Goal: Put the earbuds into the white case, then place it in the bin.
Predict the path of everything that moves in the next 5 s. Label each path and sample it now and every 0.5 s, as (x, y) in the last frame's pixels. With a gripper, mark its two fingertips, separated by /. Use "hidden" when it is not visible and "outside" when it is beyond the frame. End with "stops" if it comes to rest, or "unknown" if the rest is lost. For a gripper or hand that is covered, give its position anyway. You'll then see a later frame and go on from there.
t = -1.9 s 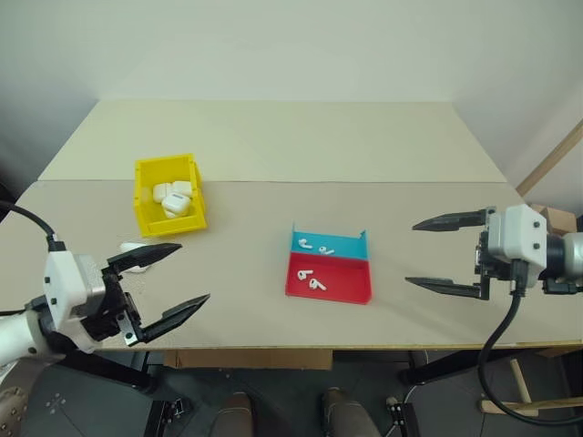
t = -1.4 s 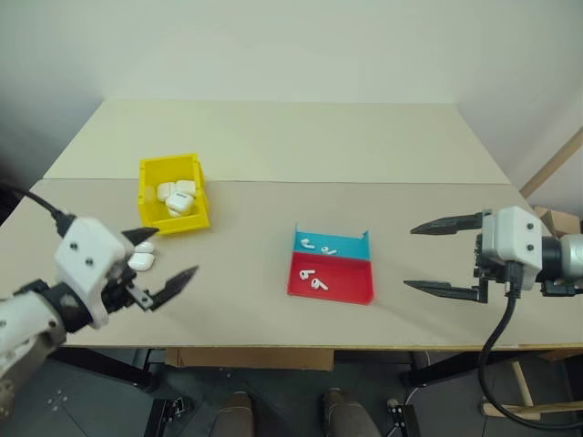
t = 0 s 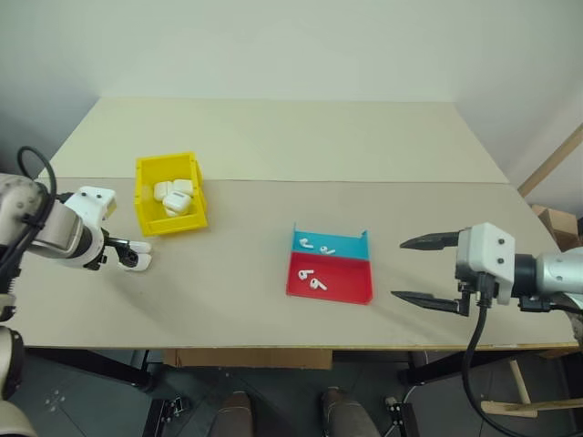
white earbud charging case: (136, 257) (136, 257) (136, 257) (136, 257) (142, 258) (187, 240) (244, 256) (231, 282) (225, 294) (225, 291) (225, 289)
left gripper: (119, 247)/(136, 264) (122, 253)/(146, 267) (121, 259)/(153, 266) (121, 261)/(150, 266) (127, 261)/(155, 271) (178, 239)/(206, 259) (242, 247)/(264, 283) (230, 269)/(247, 306) (223, 280)/(240, 317) (223, 277)/(240, 314) (222, 274)/(240, 311)
right gripper: (399, 246)/(391, 291) (400, 249)/(391, 294) (402, 250)/(392, 296) (402, 249)/(391, 294) (406, 246)/(394, 290) (407, 235)/(396, 283) (379, 251)/(383, 301) (317, 271)/(319, 309) (308, 274)/(311, 292) (310, 276)/(311, 293) (312, 277)/(311, 293)

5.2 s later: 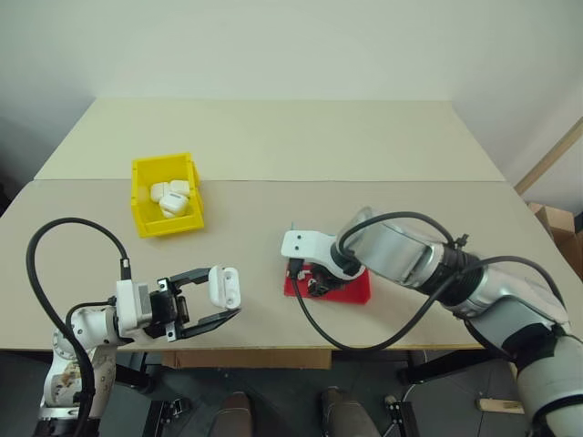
white earbud charging case: (225, 288) (226, 288) (227, 287) (227, 283) (245, 257) (275, 253) (281, 250) (283, 249) stops
white earbud: (317, 285) hidden hidden hidden (330, 217) (336, 199) (311, 208) (292, 223) (288, 230) (288, 235) (288, 237)
left gripper: (222, 273)/(240, 310) (224, 273)/(242, 310) (225, 272)/(242, 309) (224, 269)/(242, 304) (242, 247)/(266, 281) (272, 242)/(294, 281) (277, 238)/(299, 279) (280, 237)/(303, 279) stops
right gripper: (312, 278)/(311, 293) (313, 279)/(311, 291) (316, 281)/(316, 290) (317, 280)/(318, 290) (328, 210)/(321, 225) (329, 188)/(323, 208) (304, 197)/(299, 217) (286, 211)/(283, 233) (281, 219)/(278, 240) (281, 223)/(278, 244) (282, 226)/(278, 247)

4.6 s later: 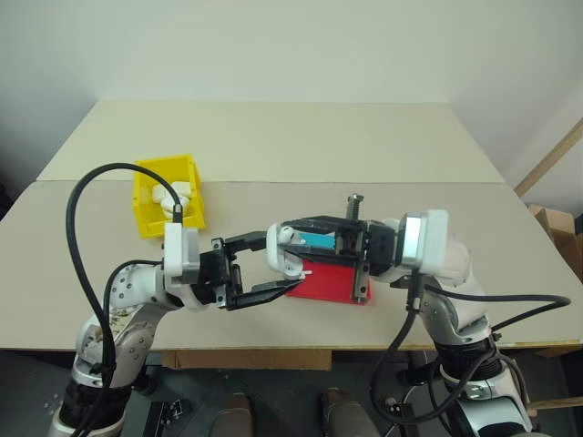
white earbud charging case: (284, 251) (285, 253) (285, 254) (285, 255) (274, 259) (249, 270) (236, 300) (239, 293) (243, 293) stops
white earbud: (288, 236) (288, 238) (289, 240) (290, 242) (282, 248) (257, 260) (244, 289) (246, 283) (251, 282) stops
left gripper: (281, 238)/(303, 280) (282, 240)/(303, 282) (283, 241)/(303, 284) (283, 242)/(302, 285) (273, 245)/(292, 289) (248, 256)/(266, 299) (236, 282)/(251, 326) (238, 277)/(254, 320) (243, 277)/(259, 320) stops
right gripper: (281, 224)/(278, 245) (282, 227)/(278, 247) (284, 222)/(278, 251) (289, 212)/(283, 254) (302, 208)/(297, 249) (320, 195)/(317, 230) (317, 208)/(319, 231) (302, 224)/(305, 243) (296, 230)/(298, 248) stops

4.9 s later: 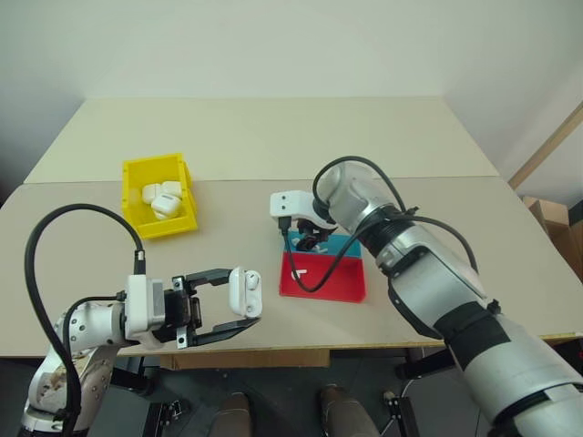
white earbud charging case: (246, 292) (247, 292) (247, 292) (248, 290) (250, 285) (260, 265) (277, 240) (283, 224) (282, 213) (283, 221) (283, 230)
white earbud: (253, 281) (254, 281) (254, 281) (255, 279) (257, 274) (268, 255) (284, 230) (290, 214) (290, 204) (291, 212) (291, 220)
white earbud: (298, 242) hidden hidden hidden hidden (330, 168) (340, 187) (308, 222) (295, 229) (294, 227) (292, 235)
left gripper: (245, 276)/(261, 319) (246, 276)/(262, 318) (246, 276)/(262, 318) (247, 273)/(263, 315) (248, 269)/(265, 311) (258, 250)/(277, 291) (274, 227)/(294, 268) (279, 213)/(298, 255) (279, 204)/(296, 245) (280, 211)/(298, 252) (280, 219)/(298, 260)
right gripper: (298, 232)/(297, 249) (295, 235)/(293, 249) (295, 236)/(293, 247) (296, 237)/(294, 247) (304, 208)/(300, 218) (329, 162)/(322, 176) (336, 178)/(329, 198) (304, 213)/(299, 234) (294, 219)/(288, 240) (294, 217)/(288, 238) (292, 225)/(286, 245)

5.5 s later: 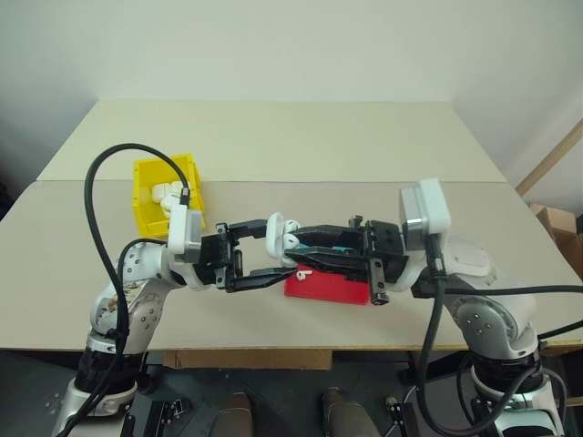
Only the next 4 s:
white earbud charging case: (283, 239) (284, 238) (285, 234) (288, 229) (291, 233) (288, 235) (278, 233) (153, 146) (157, 170)
left gripper: (281, 227)/(299, 269) (282, 227)/(300, 268) (283, 224)/(300, 264) (286, 218)/(302, 255) (289, 220)/(304, 258) (286, 222)/(299, 259) (275, 218)/(284, 254) (139, 149)/(169, 157) (144, 173)/(170, 178)
right gripper: (290, 233)/(284, 252) (287, 235)/(283, 256) (290, 222)/(286, 249) (295, 185)/(292, 199) (271, 207)/(268, 220) (281, 200)/(275, 210) (312, 157)/(310, 162) (339, 188)/(337, 192) (344, 205)/(343, 208)

